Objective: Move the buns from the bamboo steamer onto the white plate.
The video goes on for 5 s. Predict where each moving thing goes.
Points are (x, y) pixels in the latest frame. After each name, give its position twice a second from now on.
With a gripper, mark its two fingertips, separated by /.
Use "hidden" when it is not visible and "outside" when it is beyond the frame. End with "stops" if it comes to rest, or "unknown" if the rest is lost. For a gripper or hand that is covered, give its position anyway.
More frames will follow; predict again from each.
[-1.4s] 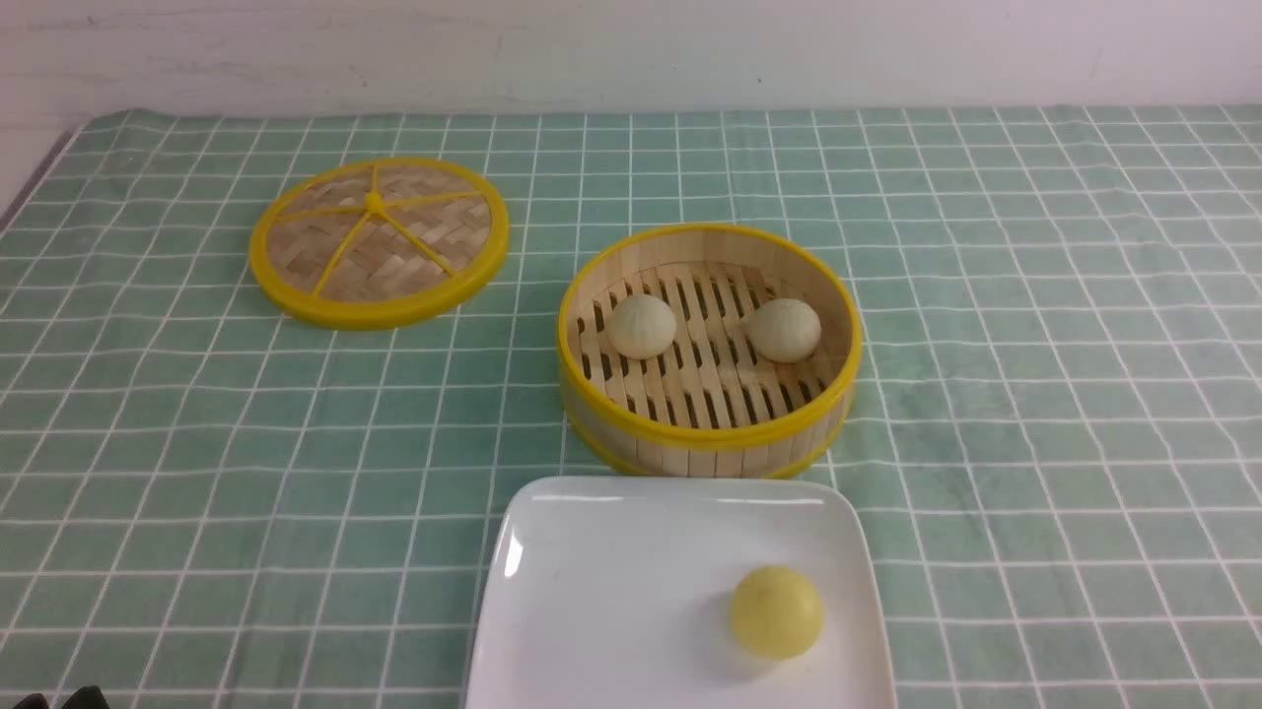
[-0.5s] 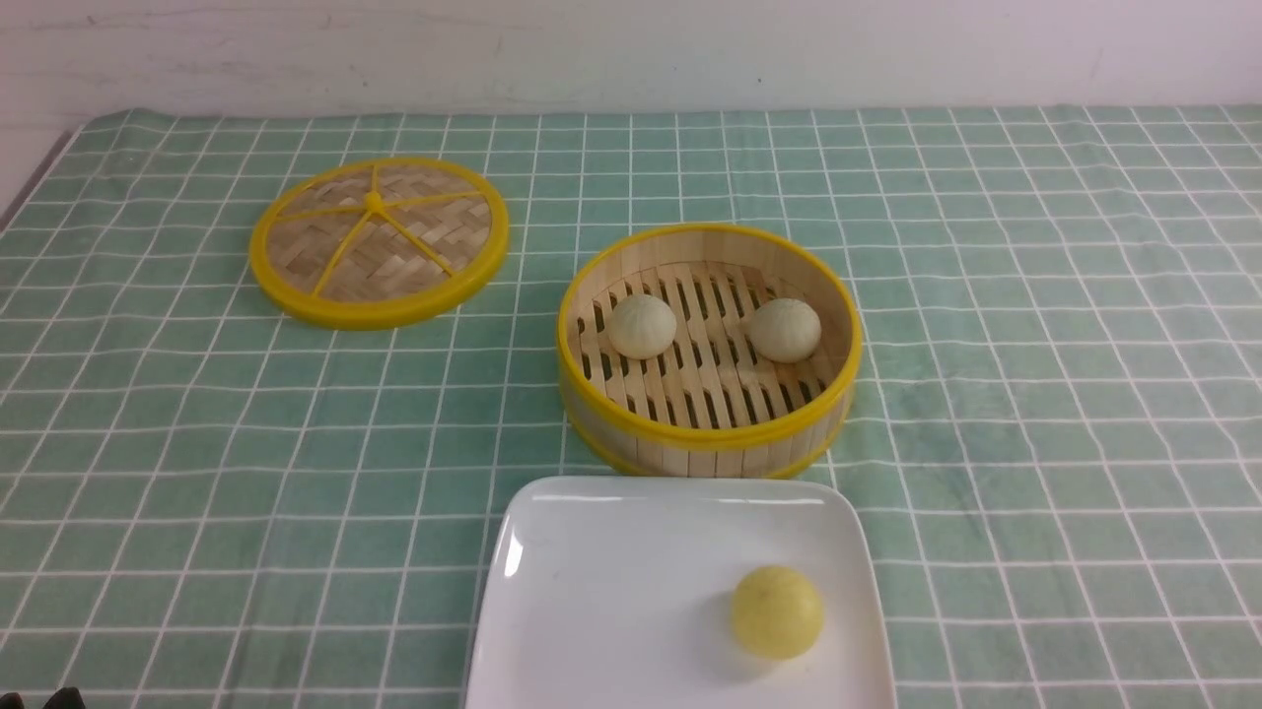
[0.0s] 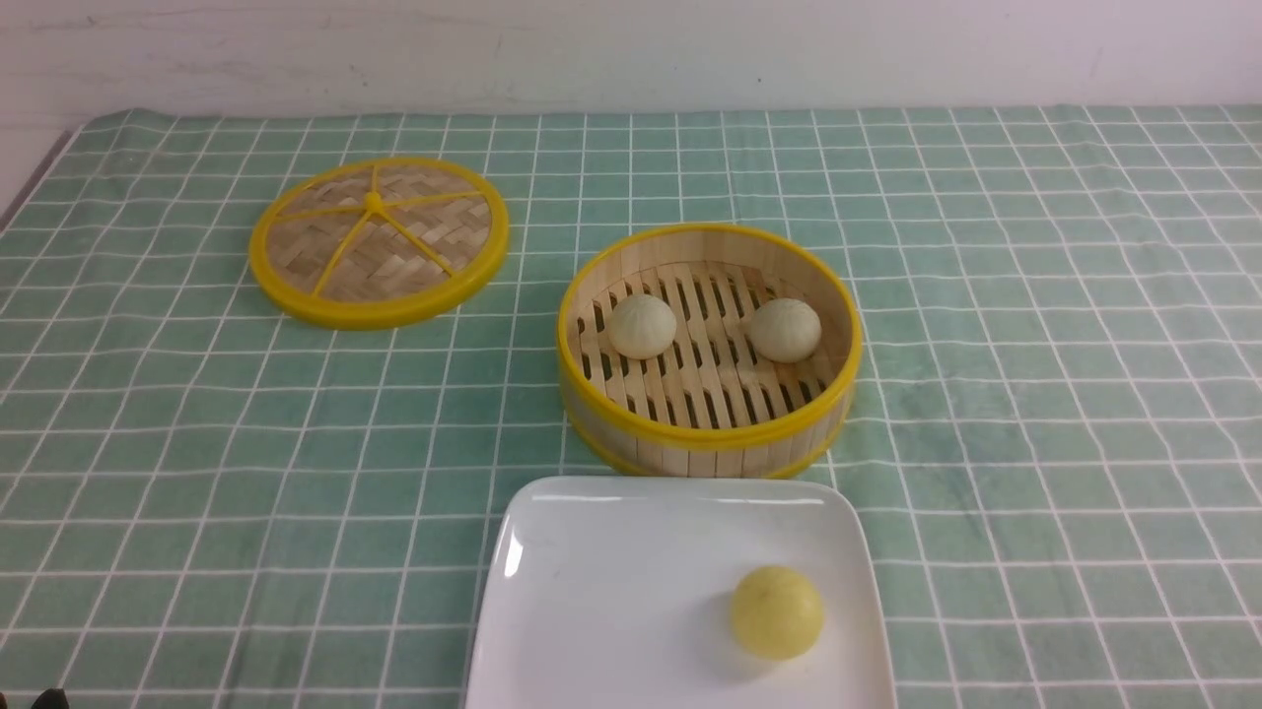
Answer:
white bun: (785, 329) (785, 329) (785, 329) (786, 329) (787, 330) (789, 332) (760, 362) hidden (734, 707) stops
robot's left gripper: outside outside/(168, 687) (117, 654)/(128, 642) outside outside outside outside outside (235, 641)/(252, 635) (376, 486)/(376, 486) (602, 324)/(634, 322)
robot's right gripper: outside outside outside (1249, 647)/(1252, 647) (833, 378)/(856, 375) (755, 330)/(799, 315) (751, 298)/(756, 297) (725, 694)/(738, 683) (788, 653)/(836, 597) (1228, 549)/(1228, 549) (1251, 666)/(1251, 666)

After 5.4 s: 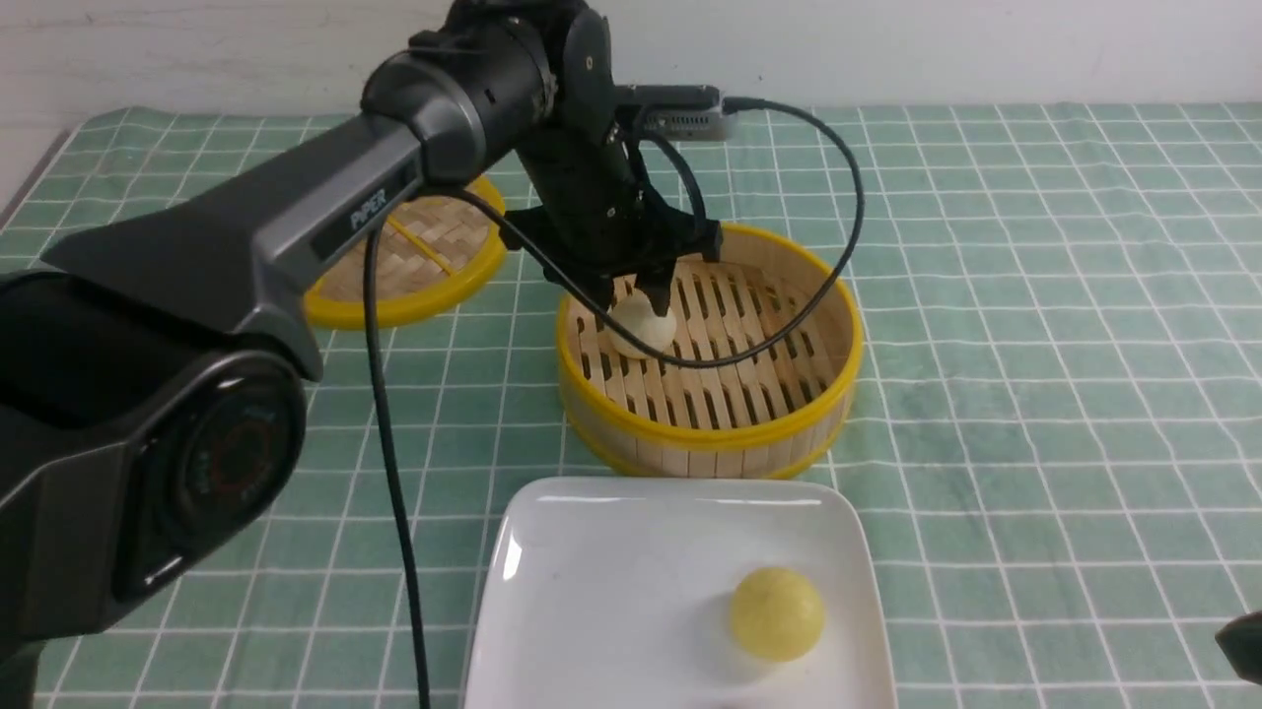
white bun: (641, 325) (676, 291) (641, 494) (623, 607) stops
robot's left gripper: (615, 302)/(667, 307) (671, 284)/(675, 285) (612, 466)/(617, 467) (603, 573)/(661, 589) (558, 474)/(645, 503) (557, 472)/(558, 472) (554, 470)/(554, 471) (512, 464)/(512, 464) (265, 348)/(268, 349) (292, 491)/(296, 491) (288, 616)/(294, 616)
robot's right gripper: (1234, 648)/(1236, 647) (1225, 637)/(1228, 635) (1224, 637)/(1229, 634) outside outside outside outside outside outside stops

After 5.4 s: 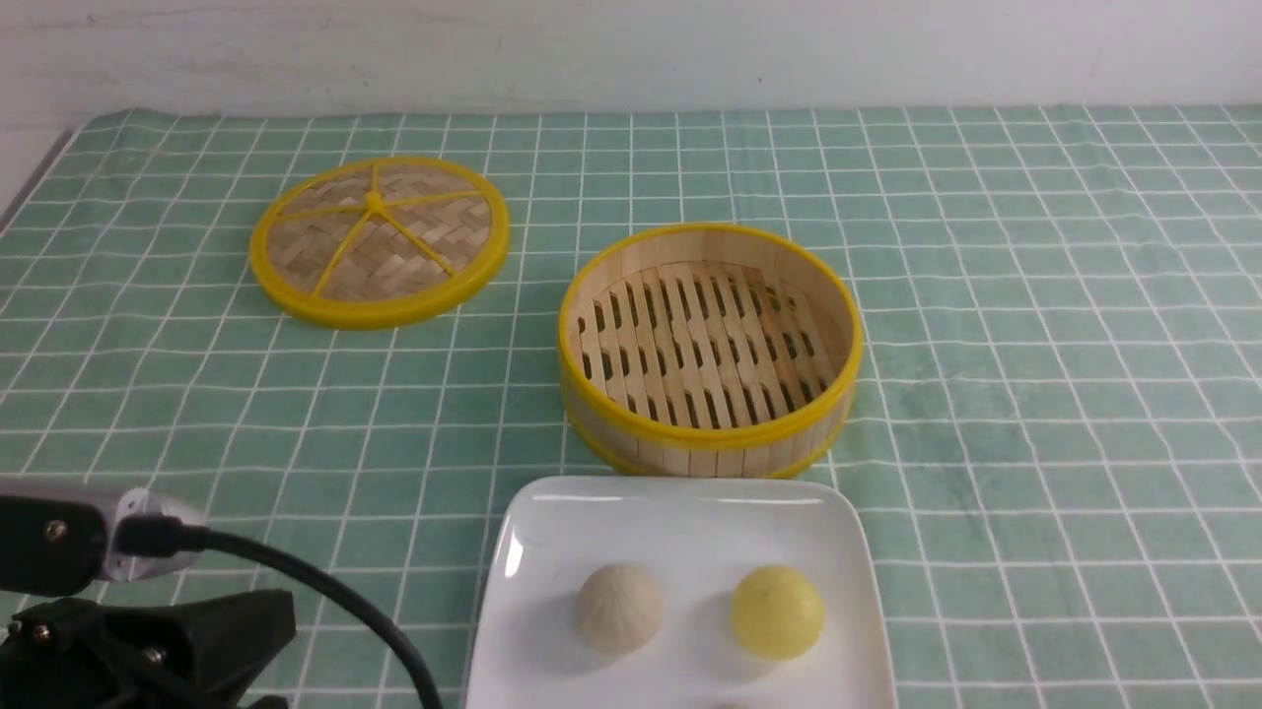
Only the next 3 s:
robot's left gripper: (275, 614)/(283, 616) (39, 666)/(51, 664) outside outside outside stops

